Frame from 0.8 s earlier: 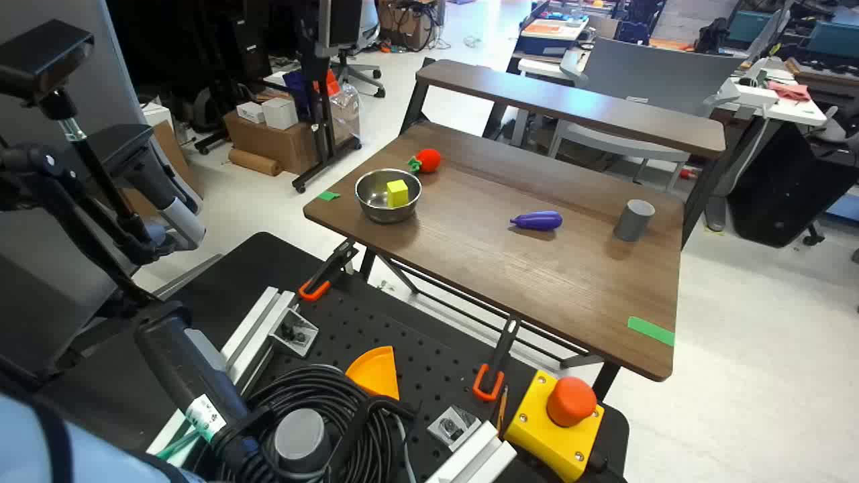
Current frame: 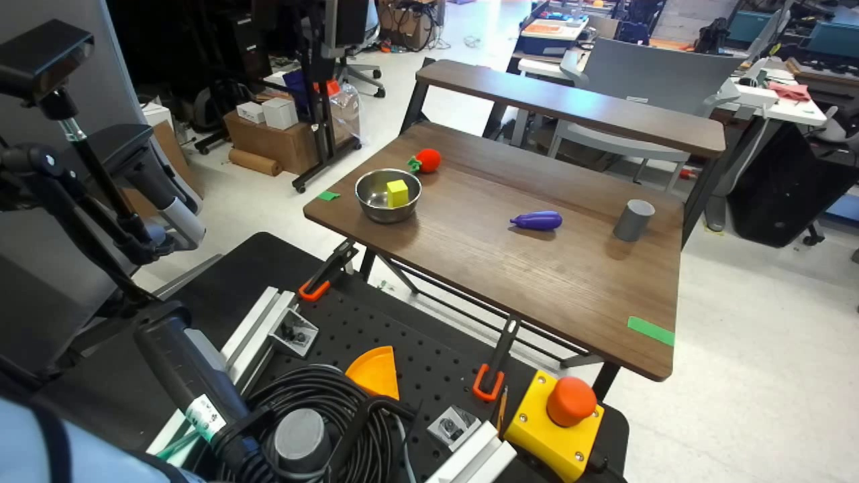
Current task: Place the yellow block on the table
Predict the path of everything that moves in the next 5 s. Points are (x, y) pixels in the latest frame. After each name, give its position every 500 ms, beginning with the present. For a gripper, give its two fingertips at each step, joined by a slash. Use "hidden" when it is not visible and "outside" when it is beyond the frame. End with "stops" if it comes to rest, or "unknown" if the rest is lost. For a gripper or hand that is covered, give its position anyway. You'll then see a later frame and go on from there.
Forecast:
yellow block: (397, 196) (397, 196) (397, 196) (397, 196) (397, 196) (397, 196) (395, 192) (387, 163) (425, 111) (476, 100) (490, 135)
gripper: (322, 78)/(269, 30) (376, 100)/(334, 63) (393, 154)/(363, 127) (401, 180)/(375, 157) (410, 187)/(385, 168) (405, 195)/(384, 179) (400, 192)/(391, 185) (383, 169)/(375, 163) (422, 100)/(412, 93) (513, 96)/(504, 89) (523, 151)/(514, 145)

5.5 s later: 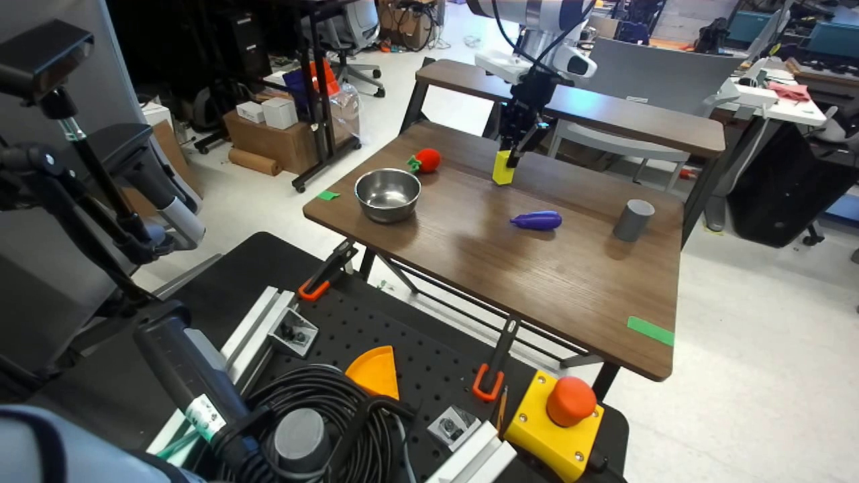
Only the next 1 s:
gripper: (511, 168)/(503, 161) (503, 160)/(486, 147) (476, 123)/(450, 106)

